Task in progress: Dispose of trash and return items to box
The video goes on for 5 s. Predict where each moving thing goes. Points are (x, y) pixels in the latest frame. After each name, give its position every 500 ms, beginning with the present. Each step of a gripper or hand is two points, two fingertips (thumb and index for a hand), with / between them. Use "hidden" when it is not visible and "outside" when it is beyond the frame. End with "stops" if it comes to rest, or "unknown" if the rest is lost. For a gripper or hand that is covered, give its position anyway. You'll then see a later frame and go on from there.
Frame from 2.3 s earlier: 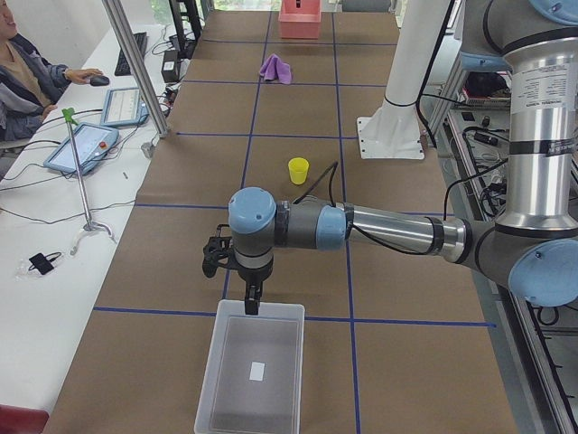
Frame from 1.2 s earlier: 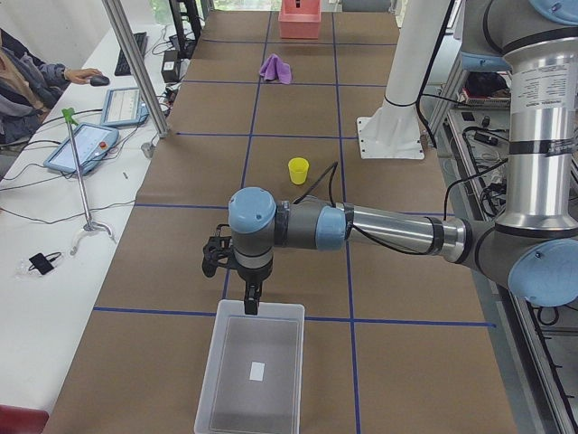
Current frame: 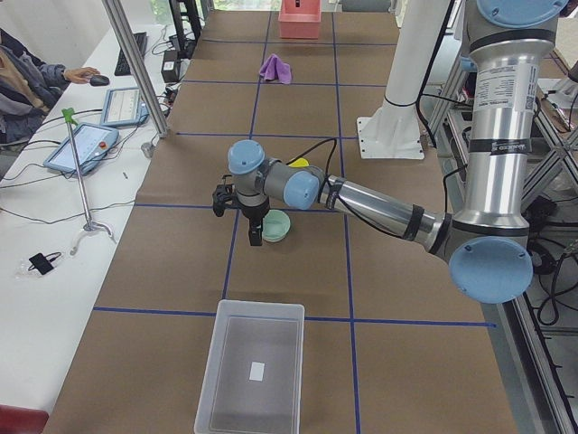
pale green bowl: (273, 225) (273, 225) (273, 225) (271, 222) (267, 217) (262, 215) (252, 267) (242, 319) (241, 341) (244, 342) (248, 341)
robot's left gripper: (258, 244)/(261, 218) (269, 218)/(269, 198) (268, 218)/(268, 198) (267, 218)/(268, 206) (270, 207)/(270, 207) (262, 201)/(262, 200) (241, 253)/(241, 252) (241, 308)/(241, 307) (245, 325)/(245, 324) (248, 320)/(248, 319) (250, 323)/(250, 321)

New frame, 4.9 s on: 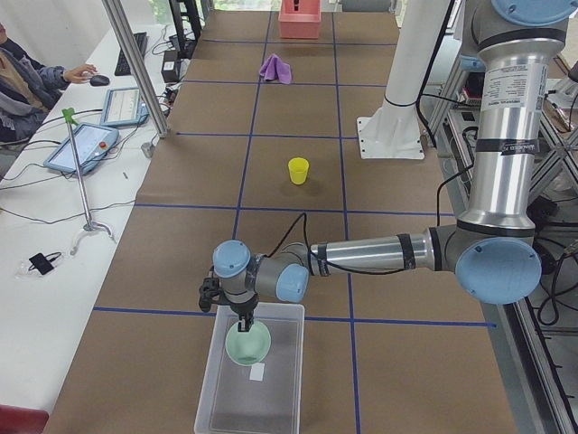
pale green bowl: (247, 343) (249, 331) stops
yellow cup: (298, 171) (298, 171) (298, 171) (298, 171) (298, 171) (298, 171) (298, 171) (295, 172) (287, 174) (279, 176) (265, 203)
robot's left gripper: (250, 323)/(250, 322) (246, 311)/(248, 296) (251, 254)/(253, 236) (275, 192)/(275, 177) (297, 164)/(296, 153) (297, 164)/(297, 153) (297, 169)/(298, 158) (298, 164)/(298, 162) (292, 154)/(292, 154) (281, 167)/(281, 166) (266, 198)/(266, 198)
robot's right gripper: (297, 13)/(296, 6) (297, 13)/(296, 6) (297, 13)/(296, 6) (297, 13)/(296, 6) (297, 13)/(296, 6) (297, 13)/(296, 6) (297, 13)/(296, 6) (297, 13)/(296, 6) (294, 15)/(293, 7) (286, 28)/(287, 21) (285, 48)/(288, 41)

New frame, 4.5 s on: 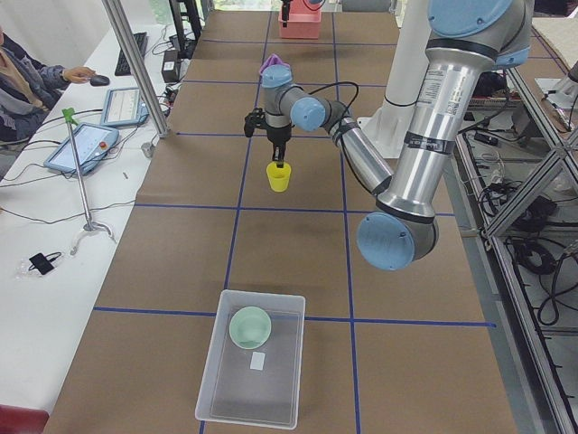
yellow cup: (278, 176) (264, 205) (253, 229) (246, 251) (244, 290) (248, 341) (248, 369) (248, 392) stops
purple cloth: (275, 70) (275, 70) (275, 70) (275, 70) (274, 64) (274, 48) (281, 28) (289, 10) (300, 7) (310, 4) (308, 5)
robot's left gripper: (280, 168)/(280, 168) (265, 200)/(266, 199) (256, 216)/(256, 216) (250, 235)/(250, 234) (252, 271)/(252, 271) (257, 337)/(258, 336) (258, 375)/(259, 374) (256, 381)/(256, 380) (241, 370)/(248, 359) (216, 347)/(231, 317) (208, 333)/(223, 303)
robot's right gripper: (285, 29)/(287, 23) (284, 48)/(287, 42) (280, 61)/(283, 54) (277, 66)/(279, 61) (275, 60)/(275, 60) (275, 41)/(275, 40) (284, 16)/(284, 16) (290, 1)/(290, 1) outside outside outside

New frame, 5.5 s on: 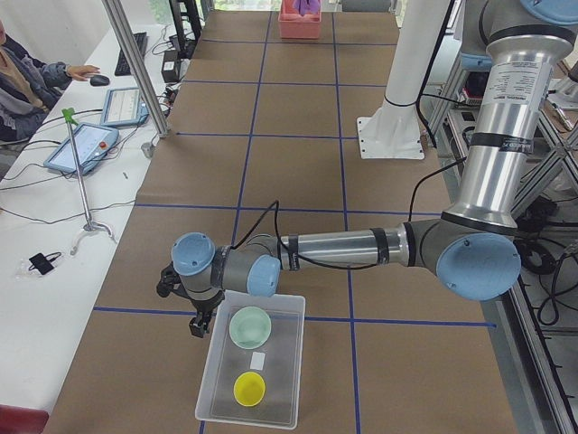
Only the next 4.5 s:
person's hand: (88, 80)/(99, 71) (88, 80)/(100, 71) (88, 80)/(100, 71) (88, 79)/(100, 71) (86, 79)/(97, 71) (69, 79)/(79, 76) (47, 84)/(52, 83) (21, 94)/(16, 94) (14, 99)/(6, 102) (17, 101)/(13, 108)
robot's left gripper: (206, 330)/(221, 300) (204, 316)/(218, 286) (212, 270)/(223, 242) (228, 267)/(236, 238) (239, 283)/(248, 254) (244, 292)/(252, 262) (247, 294)/(254, 264) (248, 295)/(255, 264) (245, 293)/(253, 263) (242, 294)/(250, 263)
robot's right gripper: outside outside outside (286, 5)/outside (284, 9)/(285, 2) stops

